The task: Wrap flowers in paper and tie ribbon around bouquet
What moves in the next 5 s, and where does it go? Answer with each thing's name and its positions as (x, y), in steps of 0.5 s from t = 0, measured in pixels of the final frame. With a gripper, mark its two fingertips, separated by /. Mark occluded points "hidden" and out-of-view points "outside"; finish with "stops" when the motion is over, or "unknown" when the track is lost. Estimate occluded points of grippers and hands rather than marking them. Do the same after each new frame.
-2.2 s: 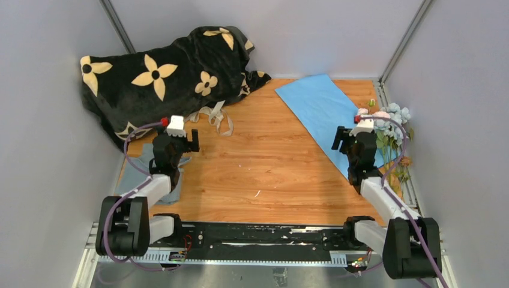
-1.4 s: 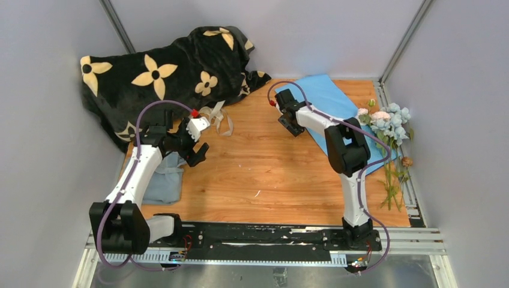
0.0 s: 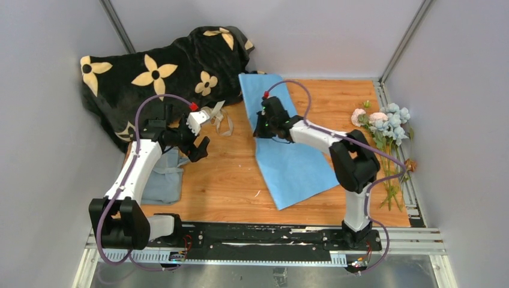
blue wrapping paper: (285, 142) (278, 153) (271, 163) (267, 165) (263, 164) (266, 166) (267, 167) (267, 167) (267, 164) (272, 155) (276, 150)
robot's left gripper: (195, 138)/(208, 154) (211, 137)/(222, 155) (253, 190)/(247, 212) (248, 185)/(241, 207) (247, 183)/(241, 205) (250, 173)/(246, 196) (250, 174)/(246, 197) (250, 174)/(246, 197) (253, 157)/(250, 182) (243, 157)/(248, 184) (260, 160)/(267, 184)
robot's right gripper: (254, 135)/(254, 135) (260, 138)/(273, 137) (302, 191)/(313, 191) (295, 190)/(299, 190) (285, 186)/(288, 186) (294, 194)/(300, 195) (294, 198)/(302, 200) (293, 200)/(302, 203) (291, 183)/(291, 183) (280, 156)/(280, 156) (281, 142)/(281, 142)

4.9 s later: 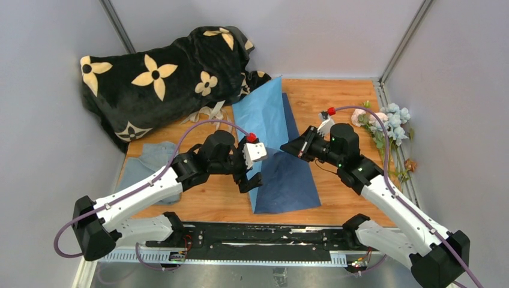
blue wrapping paper: (275, 150) (278, 150) (276, 141) (267, 136) (269, 151) (276, 153) (282, 155) stops
pale blue flower stem: (394, 143) (394, 143) (394, 143) (394, 143) (394, 143) (394, 143) (394, 143) (394, 143) (398, 133) (365, 97) (299, 86)
robot's left gripper: (256, 159)/(263, 183) (265, 157)/(272, 175) (244, 127)/(244, 127) (207, 125)/(207, 125) (209, 136)/(209, 136) (216, 138)/(227, 139) (177, 112)/(198, 123) (190, 133)/(208, 143) (193, 134)/(211, 144) stops
robot's right gripper: (281, 147)/(281, 147) (278, 136)/(278, 136) (290, 122)/(309, 115) (313, 123)/(334, 122) (322, 136)/(333, 138) (345, 132)/(354, 133) (379, 148)/(388, 151) (385, 160)/(395, 163) (392, 163)/(392, 163) (389, 121)/(389, 121) (280, 123)/(280, 123)

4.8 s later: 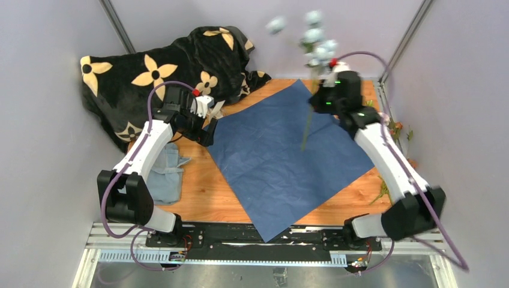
pale blue flower stem: (312, 65) (280, 115) (279, 125) stops
pink rose stem: (376, 138) (376, 138) hidden (376, 138) (375, 137) (381, 98) (326, 100) (274, 106) (275, 124) (270, 130) (270, 130)
robot's right gripper: (310, 101)/(310, 101) (279, 137)/(279, 137) (331, 111)/(346, 110) (373, 146)/(387, 149) (379, 150)/(379, 150) (385, 116)/(385, 116) (334, 90)/(334, 90) (275, 119)/(275, 119) (297, 116)/(305, 116) (371, 161)/(387, 170) (383, 160)/(398, 171)

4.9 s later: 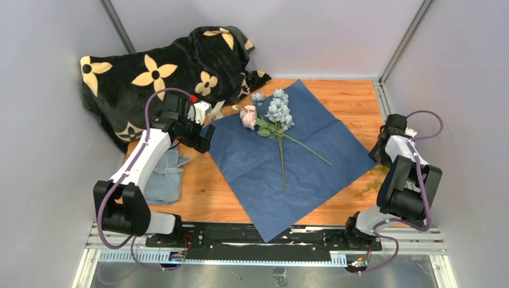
pale blue flower stem: (279, 126) (279, 126) (279, 126) (279, 126) (279, 126) (280, 125) (285, 123) (290, 121) stops
pink rose stem: (270, 130) (270, 130) (270, 130) (270, 130) (270, 130) (271, 130) (278, 123) (283, 119) (281, 124) (278, 127) (277, 127)
leafy orange rose spray: (390, 157) (390, 157) (386, 111) (345, 116) (304, 123) (269, 128) (277, 118) (285, 111) (282, 125) (275, 137) (276, 133)
robot's left gripper: (190, 139)/(209, 148) (191, 139)/(209, 148) (191, 139)/(209, 148) (192, 136)/(211, 146) (192, 136)/(211, 145) (193, 137)/(211, 146) (225, 136)/(236, 142) (261, 146)/(272, 154) (259, 148)/(269, 157) (246, 145)/(257, 157) (264, 160)/(270, 168)
robot's right gripper: (378, 162)/(394, 171) (387, 168)/(390, 170) (394, 122)/(394, 122) (321, 95)/(321, 95) (285, 125)/(288, 125) (292, 143)/(303, 139) (299, 149)/(299, 149) (294, 148)/(294, 148) (286, 153)/(288, 153) (285, 153)/(288, 153) (283, 151)/(283, 151)

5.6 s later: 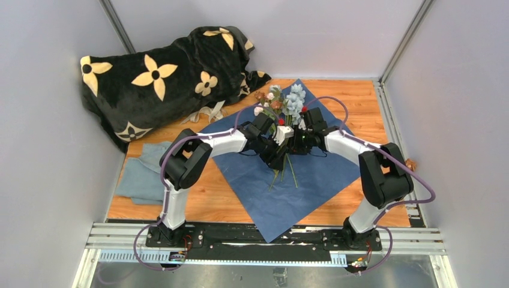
robot's left gripper: (277, 162)/(283, 169) (276, 160)/(284, 169) (270, 149)/(280, 163) (267, 147)/(276, 162) stops
robot's right gripper: (284, 151)/(289, 153) (339, 135)/(355, 140) (393, 171)/(406, 180) (400, 175)/(412, 183) (403, 180)/(403, 180) (407, 173)/(407, 173) (401, 176)/(411, 181) (404, 179)/(410, 182) (409, 177)/(410, 177) (412, 170)/(412, 170) (374, 133)/(374, 133)

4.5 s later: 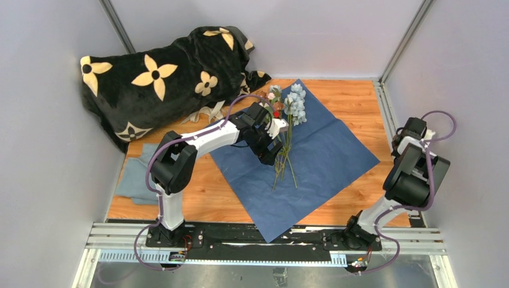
single orange rose: hidden hidden (324, 156) (324, 158) (309, 148) (292, 136) (287, 136) stops
robot's left gripper: (264, 150)/(274, 164) (264, 150)/(274, 164) (263, 150)/(272, 164) (262, 149)/(271, 163) (254, 139)/(264, 153) (225, 120)/(237, 134) (217, 128)/(230, 142) (227, 168)/(225, 189) (258, 204)/(246, 223) (272, 208)/(260, 226) (267, 214)/(266, 216)
robot's right gripper: (412, 170)/(412, 170) (375, 133)/(375, 133) (326, 153)/(328, 153) (327, 154)/(341, 158) (327, 154)/(327, 154) (294, 124)/(294, 124) (280, 128)/(289, 127) (288, 156)/(298, 152) (299, 213)/(307, 213) (292, 216)/(299, 218) (288, 210)/(296, 210)

